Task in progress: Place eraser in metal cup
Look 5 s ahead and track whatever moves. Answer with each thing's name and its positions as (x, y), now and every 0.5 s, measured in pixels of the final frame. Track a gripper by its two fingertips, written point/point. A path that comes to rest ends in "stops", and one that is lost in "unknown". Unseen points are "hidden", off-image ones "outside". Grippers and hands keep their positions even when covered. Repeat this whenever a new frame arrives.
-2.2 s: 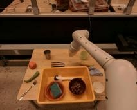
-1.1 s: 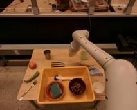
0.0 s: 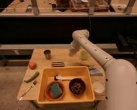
robot's right gripper: (72, 56)/(68, 56) (71, 56)/(68, 57) (71, 56)/(68, 59) (66, 55)/(64, 57) (61, 53)/(60, 58) (60, 55)/(60, 59) (60, 58)/(61, 62) (61, 58)/(61, 65) (60, 55)/(61, 67) stops

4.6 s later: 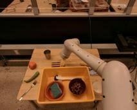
striped eraser: (58, 64) (58, 64) (58, 64) (57, 64) (57, 61) (59, 55) (57, 46) (48, 43) (45, 45) (44, 48) (44, 49)
robot's right gripper: (60, 55)/(61, 66) (61, 56)/(61, 67) (60, 58)/(61, 67) (59, 62)/(60, 65) (61, 60)/(61, 61) (63, 55)/(63, 56) (61, 47)/(61, 48) (52, 43)/(52, 44) (48, 46)/(47, 46) (48, 48)/(48, 49) (48, 50)/(48, 51)

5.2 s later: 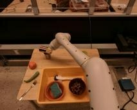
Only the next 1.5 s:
robot's right gripper: (48, 50)/(48, 51) (49, 51)/(49, 51) (51, 48)/(48, 53) (52, 45)/(47, 55)

